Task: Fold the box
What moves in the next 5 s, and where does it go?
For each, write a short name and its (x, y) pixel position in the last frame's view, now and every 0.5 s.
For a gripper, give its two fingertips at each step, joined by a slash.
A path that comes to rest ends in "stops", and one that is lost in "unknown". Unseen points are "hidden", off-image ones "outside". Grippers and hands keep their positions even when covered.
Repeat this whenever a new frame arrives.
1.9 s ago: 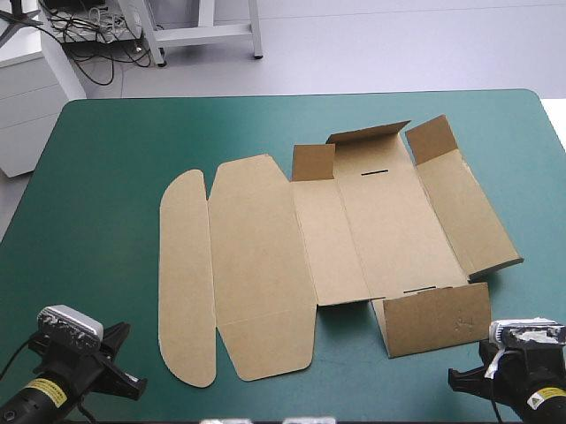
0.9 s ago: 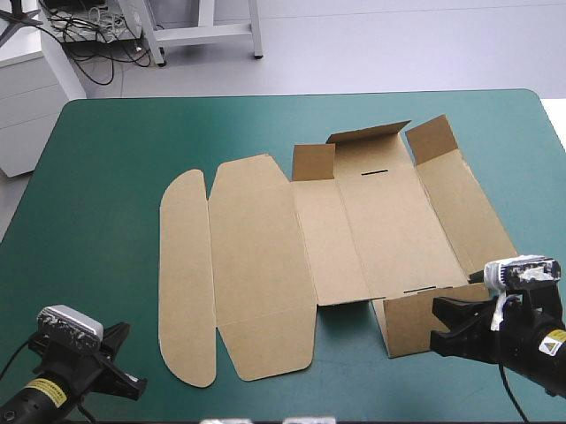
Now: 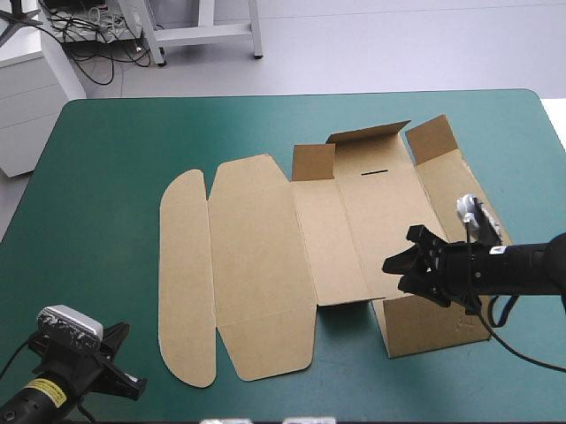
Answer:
brown cardboard box: (334, 251) (334, 251) (334, 251) (325, 249) (310, 241) (343, 232) (350, 247) (332, 265) (295, 283) (282, 292) (282, 292)
right gripper: (383, 268)/(398, 285) (359, 279)/(364, 297) (341, 289)/(337, 306) (350, 292)/(349, 299) (381, 278)/(384, 282) (418, 241)/(422, 244) (408, 215)/(412, 217) (360, 195)/(363, 194) (299, 196)/(301, 191) (286, 204)/(288, 185) (325, 162)/(339, 131)

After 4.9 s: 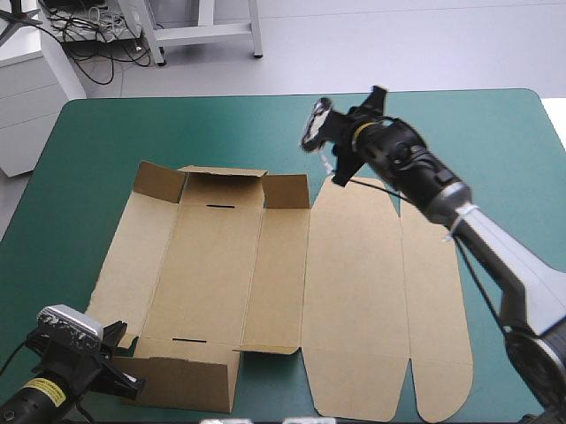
left gripper: (120, 321)/(126, 325) (120, 321)/(126, 325) (120, 320)/(126, 324) (121, 295)/(128, 299) (119, 214)/(125, 218) (73, 192)/(76, 198) (44, 214)/(45, 223) (77, 252)/(74, 262) (113, 271)/(105, 281) (142, 277)/(129, 287) (147, 276)/(133, 287)
right gripper: (325, 162)/(339, 131) outside outside (521, 268)/(556, 271) (504, 273)/(547, 275) stops

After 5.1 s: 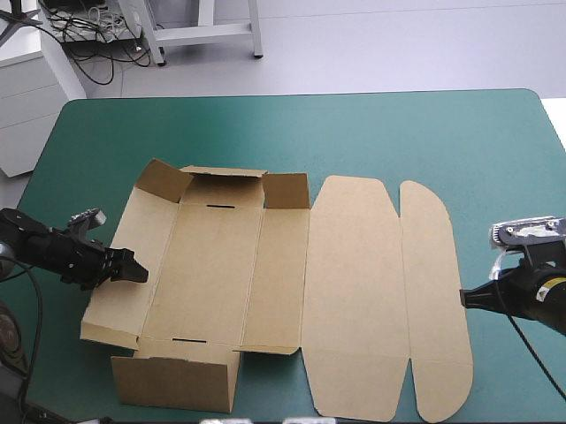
brown cardboard box: (284, 291) (284, 291) (286, 289) (290, 284) (293, 280) (327, 273) (350, 283) (365, 287) (372, 286) (377, 285) (377, 285)
left gripper: (148, 276)/(133, 287) (142, 278)/(134, 284) (150, 261)/(146, 263) (172, 223)/(167, 222) (194, 185)/(189, 181) (249, 161)/(246, 155) (290, 167)/(289, 160) (317, 171)/(317, 163) (332, 172)/(332, 164) (341, 173)/(341, 164) (343, 173)/(343, 164)
right gripper: (502, 275)/(546, 276) (502, 275)/(546, 276) (502, 275)/(546, 276) (502, 275)/(546, 276) (502, 275)/(546, 276) (502, 275)/(546, 276) (502, 273)/(545, 275) (494, 267)/(535, 269) (479, 255)/(515, 257) (464, 246)/(495, 248) (481, 188)/(510, 191)

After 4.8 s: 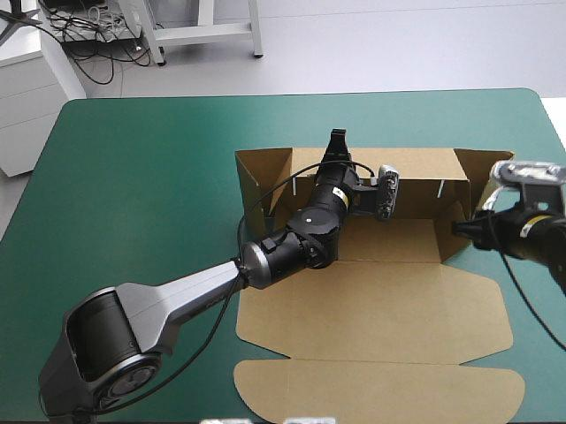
left gripper: (341, 173)/(341, 164) (346, 172)/(346, 163) (353, 176)/(354, 167) stops
right gripper: (474, 225)/(502, 227) (492, 132)/(521, 135) (487, 135)/(513, 145) (490, 151)/(513, 161) (492, 162)/(514, 172) (487, 172)/(508, 184) (474, 188)/(490, 204) (463, 217)/(474, 231) (456, 234)/(469, 251) (459, 232)/(473, 250) (474, 221)/(489, 240)

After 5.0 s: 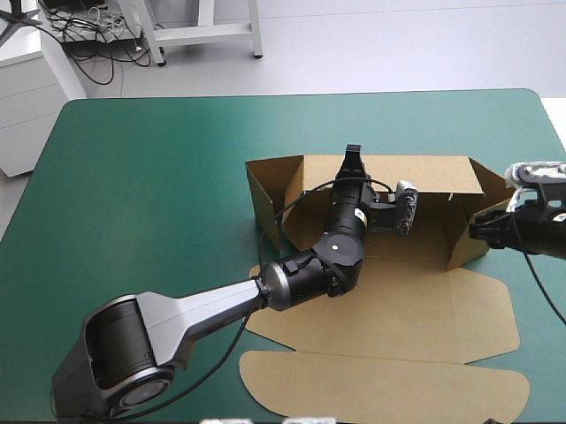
right gripper: (473, 223)/(488, 243) (510, 142)/(518, 157) (497, 151)/(508, 167) (484, 163)/(497, 178) (476, 186)/(491, 201) (475, 201)/(489, 218) (473, 204)/(487, 221) (470, 206)/(483, 223) (465, 214)/(475, 228) (460, 222)/(467, 234) (447, 229)/(456, 240)

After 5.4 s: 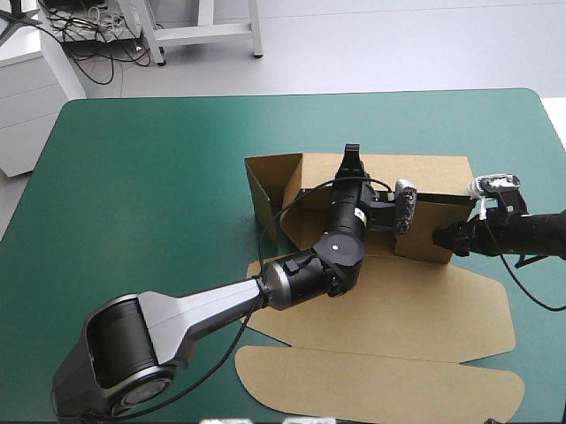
brown cardboard box: (378, 286) (378, 283) (381, 278) (383, 274) (383, 272) (385, 272) (390, 270) (397, 267) (380, 277) (358, 289) (336, 283)
left gripper: (351, 175)/(352, 166) (348, 171)/(348, 163) (348, 171)/(348, 163) (348, 171)/(347, 163) (348, 174)/(347, 162) (356, 195)/(357, 158) (366, 208)/(372, 143) (366, 182)/(378, 115) (237, 141)/(264, 106) (76, 96)/(120, 103) (60, 121)/(98, 129)
right gripper: (433, 234)/(445, 245) (430, 220)/(443, 234) (427, 206)/(442, 225) (433, 193)/(445, 208) (440, 185)/(449, 192) (442, 183)/(450, 189) (448, 181)/(455, 184) (457, 182)/(464, 177) (439, 186)/(447, 180) (414, 192)/(423, 186) (409, 183)/(418, 180)

